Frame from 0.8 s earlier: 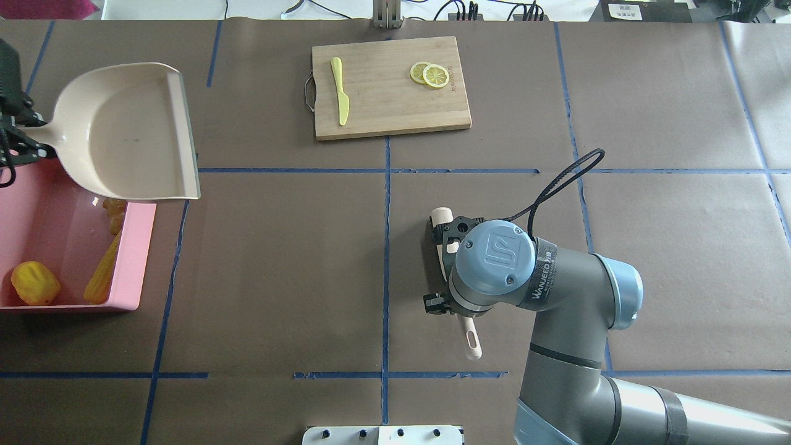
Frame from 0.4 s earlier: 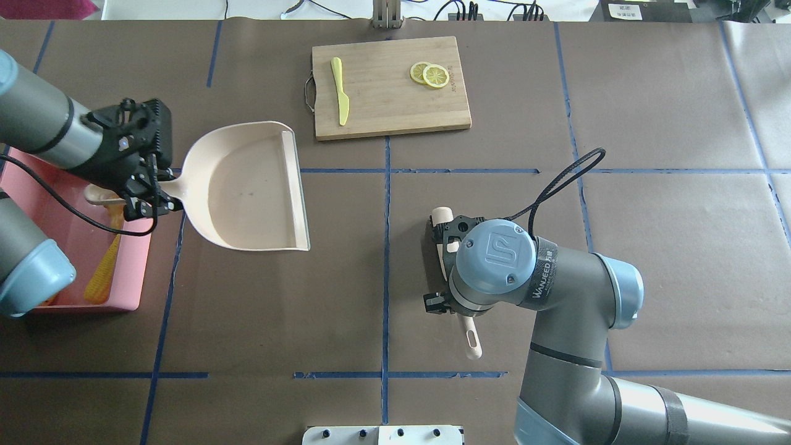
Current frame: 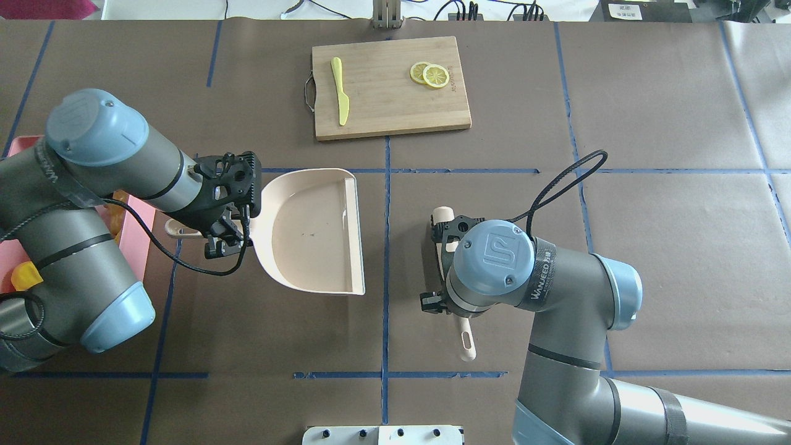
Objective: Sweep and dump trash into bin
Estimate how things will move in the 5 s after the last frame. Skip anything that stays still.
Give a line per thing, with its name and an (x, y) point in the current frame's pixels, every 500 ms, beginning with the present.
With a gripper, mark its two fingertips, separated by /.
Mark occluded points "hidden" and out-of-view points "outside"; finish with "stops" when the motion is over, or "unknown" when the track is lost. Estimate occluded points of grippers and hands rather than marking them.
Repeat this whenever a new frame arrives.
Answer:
beige dustpan: (295, 231) (311, 243) (323, 251) stops
beige hand brush with black bristles: (449, 272) (447, 273) (446, 275) (446, 277) (446, 278) (446, 278) (446, 278) (446, 278) (446, 278) (447, 275) (461, 255)
robot's left gripper: (244, 225)/(244, 242) (274, 239)/(274, 256) (278, 243)/(277, 259) (284, 239)/(283, 259) (282, 212)/(281, 260) (228, 188)/(230, 239) (123, 140)/(130, 192) outside outside outside outside
robot's right gripper: (446, 307)/(459, 305) (442, 306)/(456, 305) (441, 309)/(455, 308) (441, 311)/(455, 310) (442, 313)/(455, 312) (442, 313)/(456, 311) (444, 313)/(457, 311) (444, 313)/(457, 311) (443, 313)/(456, 312) (441, 312)/(454, 311) (449, 291)/(463, 290)

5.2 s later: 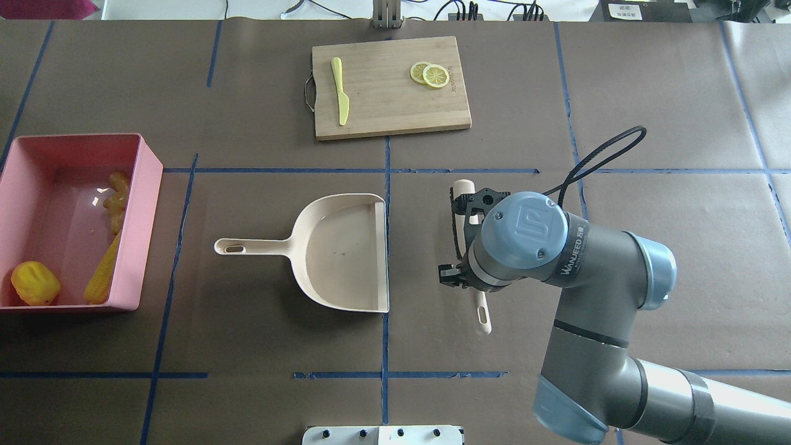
beige hand brush with black bristles: (468, 245) (555, 230) (656, 243) (737, 256) (754, 262) stops
robot's right gripper: (461, 282)/(474, 281) (549, 268)/(563, 266) (650, 278)/(664, 277) (742, 295)/(756, 293) (752, 298)/(765, 297) (752, 300)/(765, 299) (744, 289)/(785, 287) outside outside outside outside

